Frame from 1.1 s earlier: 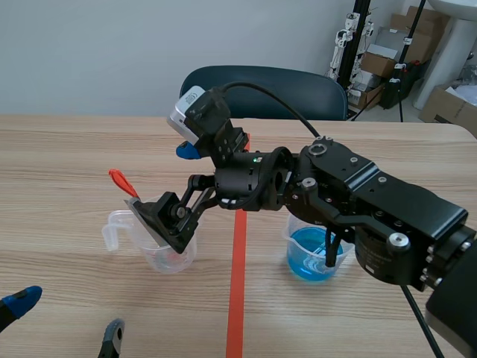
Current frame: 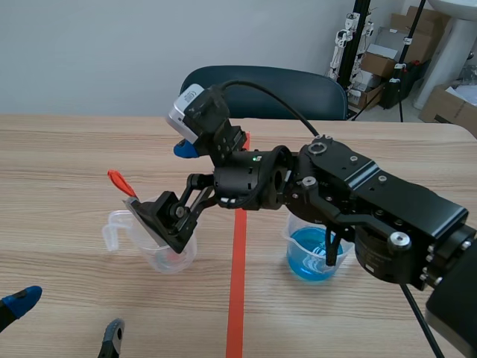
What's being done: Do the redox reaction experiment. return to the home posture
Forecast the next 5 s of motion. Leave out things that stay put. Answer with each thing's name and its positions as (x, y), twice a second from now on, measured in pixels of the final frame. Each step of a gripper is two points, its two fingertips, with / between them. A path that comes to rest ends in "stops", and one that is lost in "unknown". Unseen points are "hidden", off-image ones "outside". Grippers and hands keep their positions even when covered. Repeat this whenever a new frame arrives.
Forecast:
knife with red handle: (139, 210) (132, 224) (125, 239) (125, 239) (125, 239) (125, 238) (123, 237) (125, 239) stops
robot's left gripper: (38, 297)/(111, 323) outside/(34, 354) outside outside/(36, 174) (58, 165)/(109, 231) (77, 181)/(130, 250) (17, 123)/(76, 193) (28, 130)/(80, 210) (32, 134)/(82, 214) (39, 138)/(85, 217) (39, 138)/(85, 217)
robot's right gripper: (137, 199)/(180, 152) (89, 168)/(139, 104) (156, 39)/outside (291, 86)/(356, 30) (344, 149)/(402, 77) (367, 123)/(462, 42) (366, 108)/(475, 29) (378, 84)/outside (393, 114)/outside (367, 154)/(453, 70) (364, 157)/(448, 72)

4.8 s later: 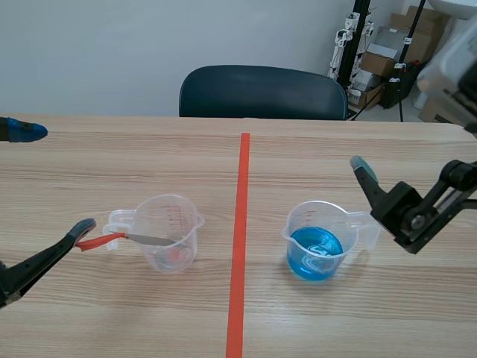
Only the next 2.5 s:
robot's left gripper: (39, 139)/(85, 218) (42, 135)/(88, 215) (28, 130)/(77, 212) (20, 127)/(71, 207) stops

